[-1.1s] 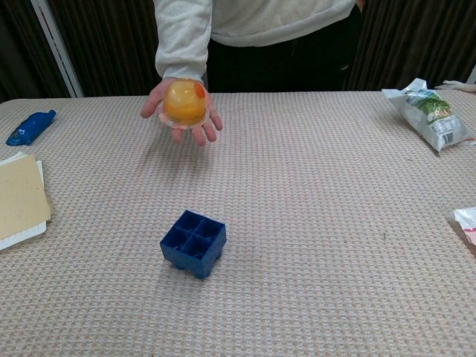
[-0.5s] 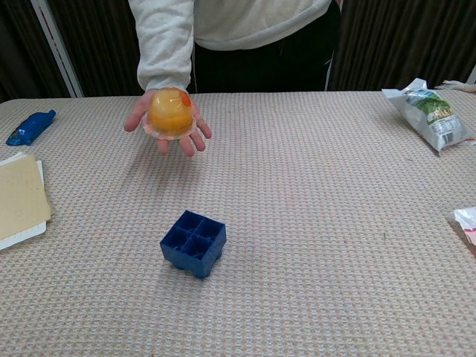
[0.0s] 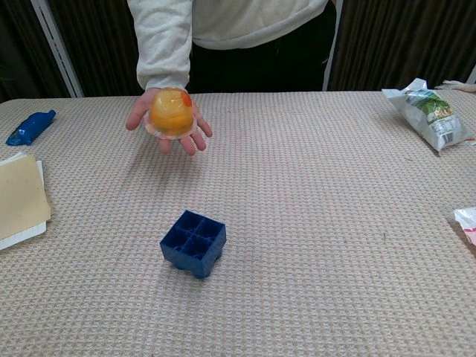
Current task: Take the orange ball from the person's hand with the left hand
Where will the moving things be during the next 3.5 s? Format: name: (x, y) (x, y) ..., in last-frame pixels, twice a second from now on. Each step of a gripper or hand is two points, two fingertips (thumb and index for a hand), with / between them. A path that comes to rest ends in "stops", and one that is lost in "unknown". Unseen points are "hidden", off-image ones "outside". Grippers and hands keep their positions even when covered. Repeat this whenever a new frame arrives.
orange jelly cup: (171, 114) (171, 111) (171, 110) (179, 102) (150, 104) (89, 135) (33, 222) (59, 255)
robot gripper: outside (97, 126)/(129, 62) (165, 121)/(179, 82) (189, 114)/(197, 83) (158, 119)/(172, 85) (92, 154)/(116, 114) (29, 241)/(64, 191) (36, 274)/(93, 187)
person's hand: (129, 129)/(165, 153) (129, 126)/(165, 150) (127, 126)/(164, 150) (129, 125)/(167, 148) (130, 125)/(171, 147) stops

